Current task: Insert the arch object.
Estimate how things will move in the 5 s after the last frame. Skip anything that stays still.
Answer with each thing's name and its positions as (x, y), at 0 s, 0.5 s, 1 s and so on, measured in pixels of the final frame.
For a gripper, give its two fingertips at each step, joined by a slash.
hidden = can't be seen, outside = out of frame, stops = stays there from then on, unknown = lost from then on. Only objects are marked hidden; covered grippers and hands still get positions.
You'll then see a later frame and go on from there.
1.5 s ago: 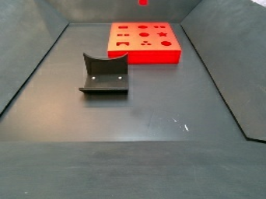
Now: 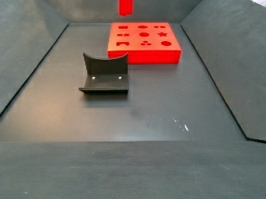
red arch peg: (126, 7) (119, 9) (112, 10) (112, 12) (115, 14) (118, 16) (120, 16) (117, 16) (121, 16) (120, 17) (120, 18)

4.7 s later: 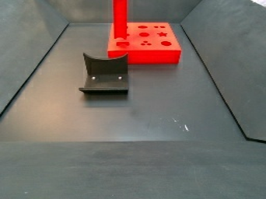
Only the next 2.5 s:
red arch peg: (120, 17) (121, 19) (124, 20) (119, 21) (125, 22) (123, 28)
robot gripper: outside outside (124, 1)/(124, 0) (119, 2)/(119, 0) (125, 6)/(125, 3) (122, 19)/(122, 15)

